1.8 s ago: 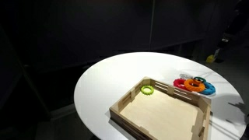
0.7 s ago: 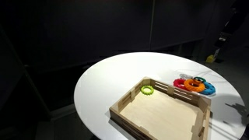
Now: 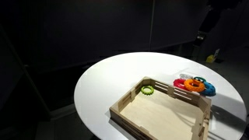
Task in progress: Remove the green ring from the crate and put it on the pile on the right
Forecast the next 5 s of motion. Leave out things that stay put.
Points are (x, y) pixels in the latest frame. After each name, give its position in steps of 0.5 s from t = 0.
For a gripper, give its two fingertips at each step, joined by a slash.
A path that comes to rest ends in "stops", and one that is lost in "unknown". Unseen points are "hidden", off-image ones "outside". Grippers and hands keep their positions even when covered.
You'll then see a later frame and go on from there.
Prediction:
gripper: (201, 43)/(197, 46) (189, 57)/(184, 64) (180, 65)/(176, 74) (179, 65)/(175, 73) (175, 65)/(170, 73) (164, 65)/(158, 73) (159, 75)/(154, 84) (158, 78)/(151, 87) (157, 80)/(151, 89) (153, 84)/(147, 94) (151, 87)/(144, 96)

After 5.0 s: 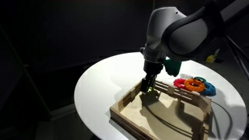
light green ring: (147, 90) (147, 91) (147, 92) (146, 92) (144, 89) (144, 84) (151, 75) (164, 71) (177, 70) (180, 74) (183, 78)
gripper: (151, 87)/(144, 96) (149, 89)/(143, 98) (147, 93)/(143, 98) (145, 94)/(144, 96) (143, 91)/(142, 93) (141, 87)/(140, 88) (150, 77)/(148, 79) (162, 70)/(160, 71) (176, 72)/(174, 73) (184, 77)/(182, 79) (188, 74)/(180, 79)

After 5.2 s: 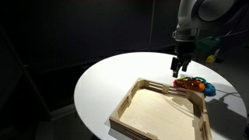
light green ring: (184, 80) (184, 80) (184, 80) (184, 80) (184, 80) (184, 80) (186, 79) (187, 78) (189, 77) (190, 76) (192, 76)
wooden crate: (162, 114) (162, 114) (162, 114) (162, 114) (163, 113) (166, 111) (170, 110) (175, 108) (179, 107) (181, 105) (183, 104)
red ring: (181, 84) (181, 84) (181, 84) (181, 84) (181, 84) (182, 84) (183, 83) (185, 82) (187, 81) (188, 81) (189, 80)
orange ring: (195, 85) (195, 85) (195, 85) (195, 85) (195, 85) (195, 85) (196, 84) (198, 83) (199, 83) (201, 82) (203, 82)
blue ring: (206, 88) (206, 88) (206, 88) (206, 88) (206, 88) (206, 88) (207, 88) (209, 87) (210, 87) (212, 87) (214, 87)
dark green ring: (200, 80) (200, 80) (200, 80) (200, 80) (200, 80) (200, 80) (201, 80) (202, 80) (204, 80) (205, 80) (207, 80)
gripper: (184, 71)/(175, 77) (171, 74)/(164, 81) (165, 80)/(159, 87) (162, 86)/(160, 89) (163, 86)/(161, 88) (167, 86)/(166, 87) (173, 86)/(171, 88) (179, 85)/(177, 87) (182, 84)/(180, 85) (185, 84)/(183, 85) (188, 82)/(186, 83)

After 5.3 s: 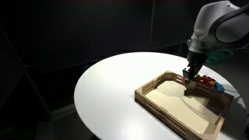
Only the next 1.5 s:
gripper: (189, 82)/(187, 83) (191, 78)/(184, 82) (191, 73)/(182, 79) (200, 67)/(191, 73)

